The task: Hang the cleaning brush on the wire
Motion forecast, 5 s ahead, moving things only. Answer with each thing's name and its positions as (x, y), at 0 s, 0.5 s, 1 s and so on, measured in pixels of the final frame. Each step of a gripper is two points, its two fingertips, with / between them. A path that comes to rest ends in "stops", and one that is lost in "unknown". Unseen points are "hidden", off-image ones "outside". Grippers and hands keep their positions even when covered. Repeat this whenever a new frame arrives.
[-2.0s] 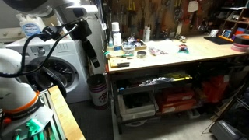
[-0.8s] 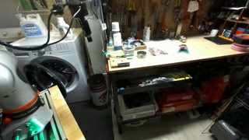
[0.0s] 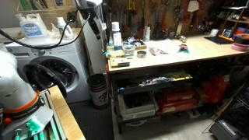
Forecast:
green and white cleaning brush: (118, 56) (118, 56) (118, 56) (118, 56) (118, 56) (118, 56) (119, 53) (117, 48) (111, 43) (106, 37) (98, 25)
gripper: (99, 39)/(96, 34) (104, 47)/(102, 43) (112, 51)/(110, 47) (117, 55)/(115, 51) (119, 56)/(118, 52) (121, 57)/(120, 56) (121, 56)/(121, 55) (118, 47)/(117, 46) (111, 41)/(111, 41) (110, 38)/(109, 38) (101, 24)/(100, 24)

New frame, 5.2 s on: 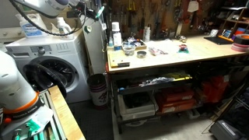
green and white cleaning brush: (95, 20) (93, 18) (93, 12) (91, 9) (91, 8) (91, 7) (92, 7) (92, 9) (91, 8) (90, 6) (88, 6)
gripper: (98, 20)/(97, 20) (97, 17)/(96, 18) (96, 11)/(95, 11) (95, 7)/(94, 7) (94, 4)/(92, 4) (94, 4)/(93, 4) (95, 5)/(94, 5) (97, 5)/(96, 5) (97, 5)/(95, 5) (95, 4)/(94, 4) (95, 3)/(94, 3)

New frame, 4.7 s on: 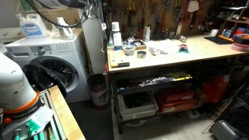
green and white cleaning brush: (89, 6) (88, 6) (88, 7) (88, 7) (89, 7) (88, 8) (89, 9) (88, 8) (92, 10) (96, 12) (100, 13)
gripper: (95, 4)/(94, 3) (94, 3)/(93, 3) (94, 4)/(92, 4) (94, 4)/(93, 4) (95, 5)/(93, 5) (94, 7)/(92, 6) (95, 8)/(93, 7) (94, 6)/(92, 6) (95, 8)/(93, 8) (97, 10)/(92, 9) (97, 14)/(89, 14)

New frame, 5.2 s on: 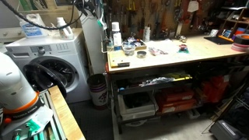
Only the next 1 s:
gripper: (95, 16)/(88, 16) (85, 9)/(78, 11) outside/(68, 1)

